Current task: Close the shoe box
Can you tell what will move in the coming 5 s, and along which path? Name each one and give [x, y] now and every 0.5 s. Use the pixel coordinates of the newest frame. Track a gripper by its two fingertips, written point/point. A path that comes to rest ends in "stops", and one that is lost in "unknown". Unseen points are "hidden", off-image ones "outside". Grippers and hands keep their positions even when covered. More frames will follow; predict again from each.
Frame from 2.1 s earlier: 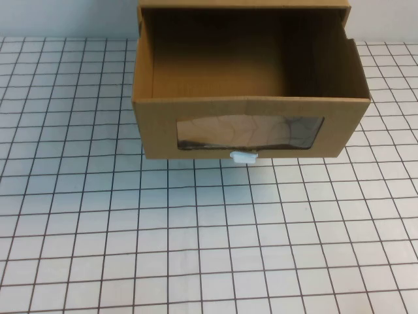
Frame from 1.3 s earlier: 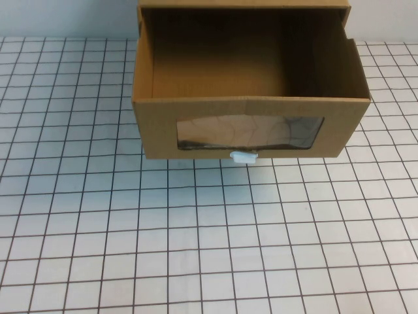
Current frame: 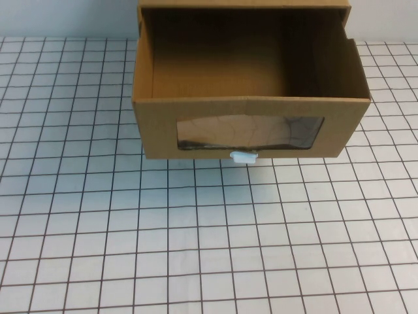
brown cardboard shoe box drawer with window: [250, 84] [250, 84] [250, 84] [250, 84] [250, 84] [249, 83] [249, 82] [249, 81] [246, 65] [244, 52] [243, 50]
robot's left gripper: outside outside outside outside [30, 45]/[30, 45] outside outside outside outside outside outside
robot's right gripper: outside outside outside outside outside [318, 137]/[318, 137] [290, 185]/[290, 185] [248, 187]/[248, 187] [240, 129]/[240, 129] [241, 107]/[241, 107] [249, 112]/[249, 112]

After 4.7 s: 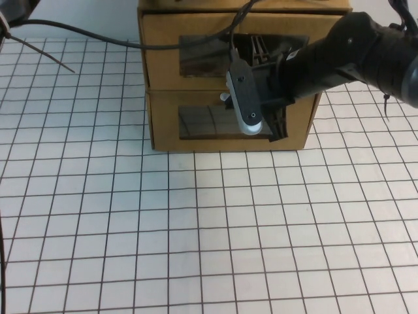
robot's left gripper: outside outside outside outside [20, 262]/[20, 262] [29, 265]/[29, 265] [13, 268]/[13, 268] outside outside stops
robot's right gripper: [241, 112]/[241, 111] [258, 56]/[258, 56] outside outside outside outside outside outside outside outside outside

